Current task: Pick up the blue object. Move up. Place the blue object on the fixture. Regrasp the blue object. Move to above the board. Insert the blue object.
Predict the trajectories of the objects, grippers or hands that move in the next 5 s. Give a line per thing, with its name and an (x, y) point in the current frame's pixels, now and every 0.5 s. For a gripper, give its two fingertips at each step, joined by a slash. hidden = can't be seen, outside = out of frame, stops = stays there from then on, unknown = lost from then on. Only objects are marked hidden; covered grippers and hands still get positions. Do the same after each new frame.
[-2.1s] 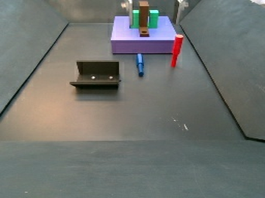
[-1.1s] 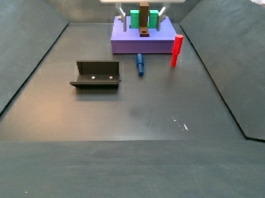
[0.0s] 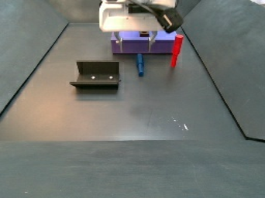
blue peg: (140, 64) (140, 64) (138, 65) (136, 65) (136, 63) (136, 61) (136, 57) (132, 52) (120, 44) (107, 33) (103, 41)
gripper: (121, 51)/(146, 51) (122, 57)/(146, 57) (127, 60)/(142, 59) (129, 59)/(140, 59) (129, 59)/(140, 59) (129, 61)/(140, 61) (129, 48)/(141, 48) (126, 45)/(138, 45) (114, 34)/(126, 37) (99, 18)/(113, 19) (91, 21)/(105, 22)

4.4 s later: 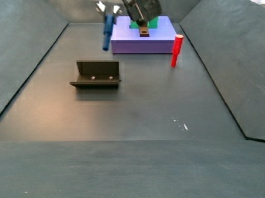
blue peg: (108, 32) (104, 40) (100, 48) (97, 56) (95, 60) (96, 63) stops
gripper: (101, 20)/(115, 22) (92, 19)/(106, 20) (94, 34)/(108, 35) (89, 43)/(103, 43) (87, 45)/(101, 45) (88, 49)/(101, 49) (89, 51)/(102, 51) (84, 52)/(108, 51) (78, 43)/(108, 41) (67, 32)/(100, 31) (56, 25)/(90, 25)

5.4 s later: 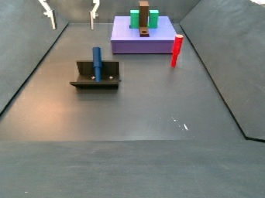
gripper: (54, 27)/(90, 28) (57, 27)/(93, 30) (60, 29)/(95, 32) (64, 36)/(97, 40) (69, 44)/(101, 46) (74, 49)/(105, 51) (78, 53)/(108, 55) (79, 55)/(109, 57) (88, 56)/(102, 56) stops

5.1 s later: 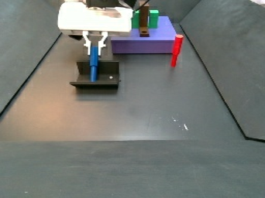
blue peg: (94, 63) (86, 26) hidden hidden hidden hidden hidden hidden hidden (143, 1) (143, 2)
gripper: (87, 55)/(100, 56) (78, 13)/(94, 15) outside outside outside outside outside outside outside outside outside

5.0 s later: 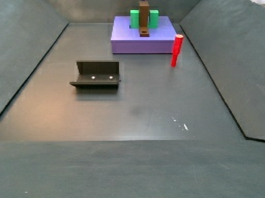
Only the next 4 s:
blue peg: (143, 2) (142, 3) (141, 4) (141, 4) (141, 5) (141, 5) (142, 6) (142, 7) (142, 11)
gripper: outside outside outside outside outside outside outside outside (136, 4)/(145, 3)

